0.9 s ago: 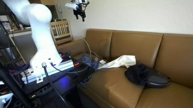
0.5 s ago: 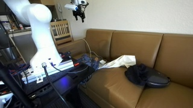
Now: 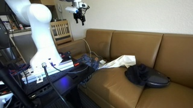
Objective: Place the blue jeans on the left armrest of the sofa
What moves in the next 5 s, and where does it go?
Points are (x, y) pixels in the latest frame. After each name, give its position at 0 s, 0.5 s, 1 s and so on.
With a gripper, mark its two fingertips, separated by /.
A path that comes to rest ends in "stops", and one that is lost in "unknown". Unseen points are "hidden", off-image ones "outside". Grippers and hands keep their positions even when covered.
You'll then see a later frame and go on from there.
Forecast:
blue jeans: (87, 63) (87, 63) (87, 63) (87, 63) (87, 63) (87, 63) (87, 63) (87, 63) (87, 63) (85, 59) (83, 56)
gripper: (83, 25)/(78, 23) (80, 39)/(75, 37) (82, 41)/(77, 40) (79, 45)/(74, 43) (77, 51)/(73, 50) (81, 53)/(77, 53) (82, 55)/(78, 54) (84, 59)/(81, 58) (85, 60)/(84, 59) (84, 49)/(83, 49) (80, 42)/(80, 41)

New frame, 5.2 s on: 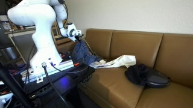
blue jeans: (83, 56) (81, 54) (80, 52) (79, 52) (74, 51) (73, 51) (71, 48) (68, 44) (66, 41) (66, 43) (68, 42)
gripper: (80, 42)/(80, 42) (78, 39)/(78, 39) (76, 35)/(75, 35) (74, 36)/(74, 36) (67, 33)/(67, 32) (66, 31)/(66, 31) (66, 30)/(66, 30) (59, 18)/(59, 18) (55, 12)/(55, 12) (58, 18)/(58, 18) (65, 17)/(65, 17)

